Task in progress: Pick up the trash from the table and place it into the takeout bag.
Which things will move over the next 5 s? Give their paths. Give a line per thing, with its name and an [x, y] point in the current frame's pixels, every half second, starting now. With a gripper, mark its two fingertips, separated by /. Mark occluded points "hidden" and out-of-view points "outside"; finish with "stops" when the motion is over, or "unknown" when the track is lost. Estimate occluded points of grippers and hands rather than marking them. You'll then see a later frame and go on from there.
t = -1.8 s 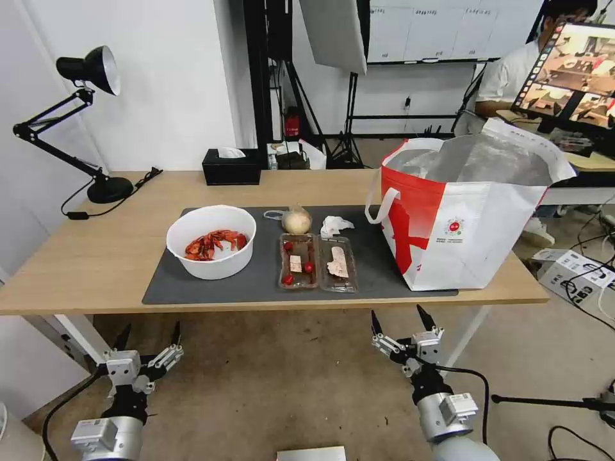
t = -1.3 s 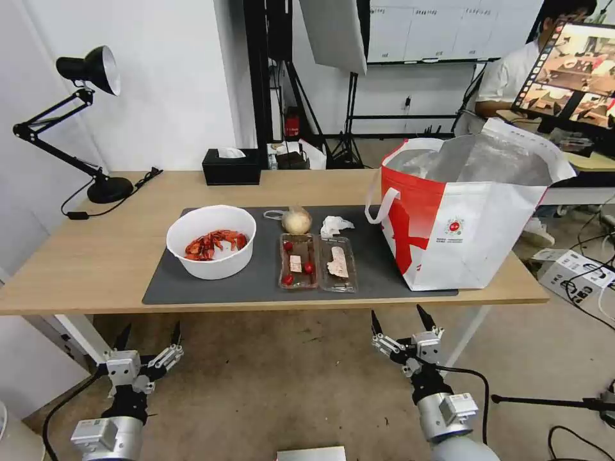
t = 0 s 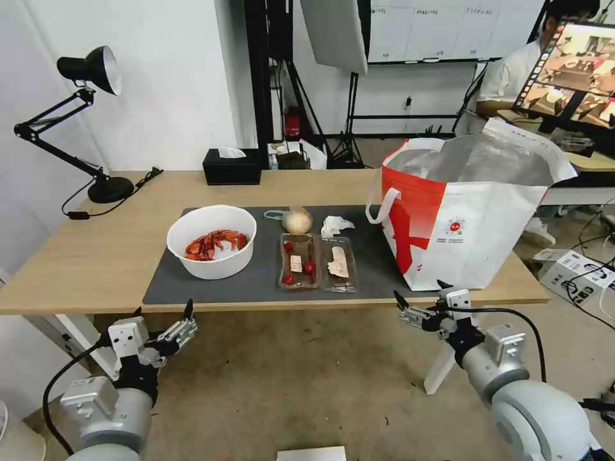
robot's left gripper: [138, 311]/[191, 301] [143, 316]/[195, 306] [147, 314]/[197, 303] [150, 311]/[199, 300] [147, 316]/[197, 305] [146, 318]/[195, 307] [141, 319]/[191, 307] [137, 318]/[187, 306] stops
robot's right gripper: [441, 282]/[397, 293] [432, 286]/[389, 295] [393, 277]/[364, 263] [353, 293]/[345, 258] [346, 296]/[337, 261] [345, 298]/[335, 263] [344, 295]/[332, 260] [337, 297]/[325, 262] [332, 296]/[320, 261] [333, 293]/[321, 259] [337, 272]/[322, 239]

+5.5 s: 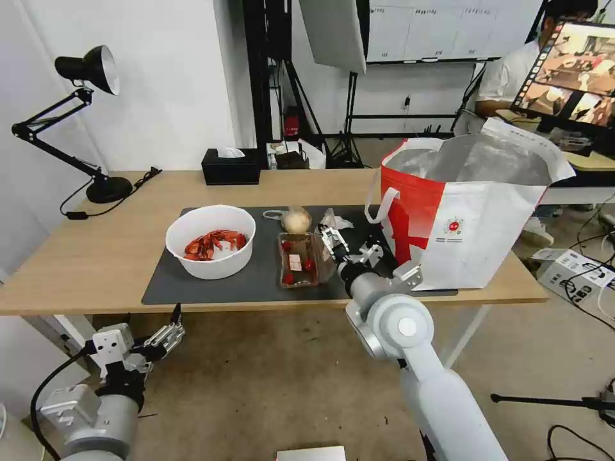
robot's left gripper: [128, 318]/[180, 305] [120, 318]/[173, 306] [118, 320]/[172, 307] [123, 320]/[176, 307] [126, 321]/[178, 308] [130, 319]/[181, 307] [158, 310]/[204, 299] [220, 278]/[249, 265] [250, 273]/[273, 258] [263, 268]/[286, 252] [274, 270]/[297, 253]
robot's right gripper: [335, 259]/[320, 227] [296, 260]/[277, 229] [311, 230]/[284, 211] [295, 208]/[284, 213] [291, 232]/[290, 233] [290, 233]/[290, 233] [287, 225]/[287, 225] [280, 225]/[280, 225] [288, 224]/[288, 224] [293, 224]/[293, 224] [294, 227]/[294, 227]

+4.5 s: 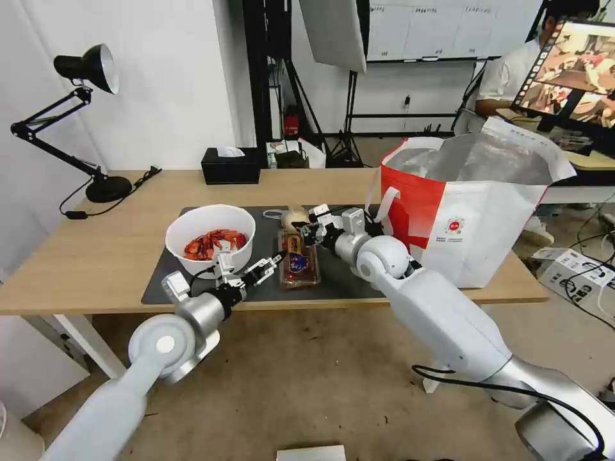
clear plastic clamshell food container: [299, 258] [299, 258] [299, 258] [299, 258] [304, 255] [301, 249] [298, 243] [295, 236] [295, 172] [310, 109] [385, 64]
robot's left gripper: [263, 268]/[286, 252] [274, 270]/[297, 253] [277, 273]/[301, 256] [285, 271]/[304, 256] [292, 264]/[299, 259] [294, 262]/[294, 262] [291, 259]/[292, 259] [283, 247]/[283, 247] [263, 206]/[263, 205] [290, 127]/[290, 127] [369, 77]/[369, 77]
robot's right gripper: [293, 224]/[293, 224] [294, 227]/[294, 227] [295, 228]/[294, 228] [296, 227]/[296, 227] [297, 232]/[296, 232] [296, 238]/[296, 238] [301, 224]/[301, 224] [349, 208]/[347, 208] [380, 236]/[358, 242] [429, 260]/[385, 271] [458, 287]/[409, 294]

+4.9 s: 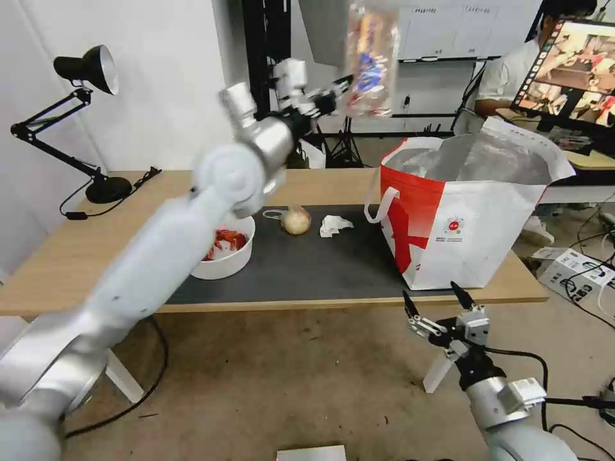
clear plastic clamshell food container: [372, 60] [439, 84] [449, 123] [451, 134] hidden hidden hidden hidden hidden hidden hidden
robot's left gripper: [354, 77]/[354, 77] [417, 97]/[418, 97] [438, 140]/[439, 140] [433, 149]/[437, 150] [408, 133]/[439, 135] [296, 150]/[339, 155] [209, 192]/[253, 201] [160, 220]/[210, 226] [148, 290]/[196, 292] [149, 321]/[196, 322] [152, 326]/[199, 327]
robot's right gripper: [453, 285]/[405, 294] [470, 293]/[420, 299] [468, 294]/[418, 300] [464, 293]/[415, 300] [461, 292]/[412, 300] [451, 285]/[403, 295] [444, 274]/[396, 285] [446, 280]/[397, 289] [444, 282]/[396, 291] [443, 288]/[396, 297] [442, 290]/[395, 299]

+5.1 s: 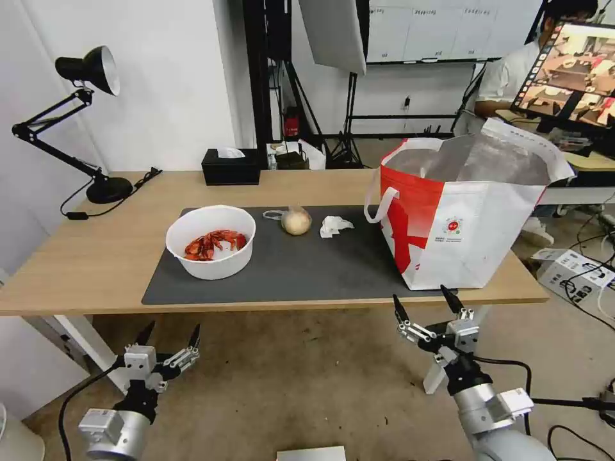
crumpled white tissue: [335, 226] [335, 226] [335, 226] [335, 226] [335, 226] hidden [335, 226] [335, 226] [335, 226] [336, 217] [338, 206]
robot's left gripper: [153, 325]/[199, 326] [155, 322]/[202, 324] [158, 317]/[205, 319] [156, 318]/[204, 320] [159, 322]/[206, 325] [159, 323]/[206, 325] [164, 324]/[210, 326] stops
robot's right gripper: [442, 289]/[395, 298] [412, 278]/[369, 289] [362, 255]/[323, 271] [358, 239]/[319, 244] [361, 216]/[323, 217] [349, 214]/[314, 214] [350, 213]/[316, 213] [349, 217]/[316, 218] [352, 222]/[319, 224] [345, 225]/[325, 226] [337, 223]/[335, 224]

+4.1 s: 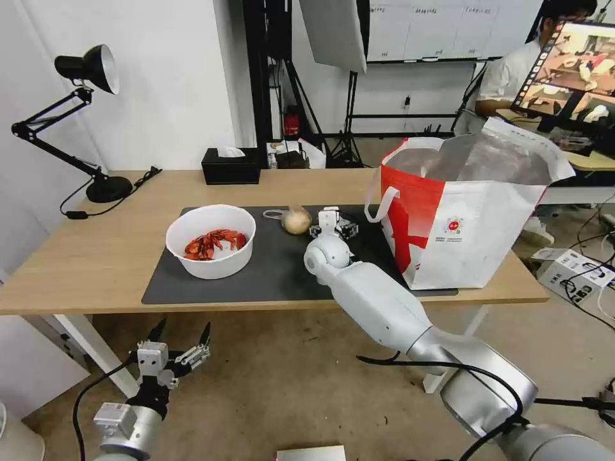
crumpled white tissue: [335, 226] [337, 215] [338, 203] [339, 192] [382, 168] [425, 144] [459, 125] hidden hidden hidden hidden
robot's right gripper: [352, 223]/[320, 225] [343, 225]/[326, 226] [336, 221]/[336, 221] [338, 196]/[338, 196] [373, 157]/[373, 157] [450, 116]/[449, 116] [467, 134]/[445, 134] [477, 138]/[427, 137] [444, 137]/[394, 138] [403, 184]/[361, 200] [411, 254]/[369, 269]

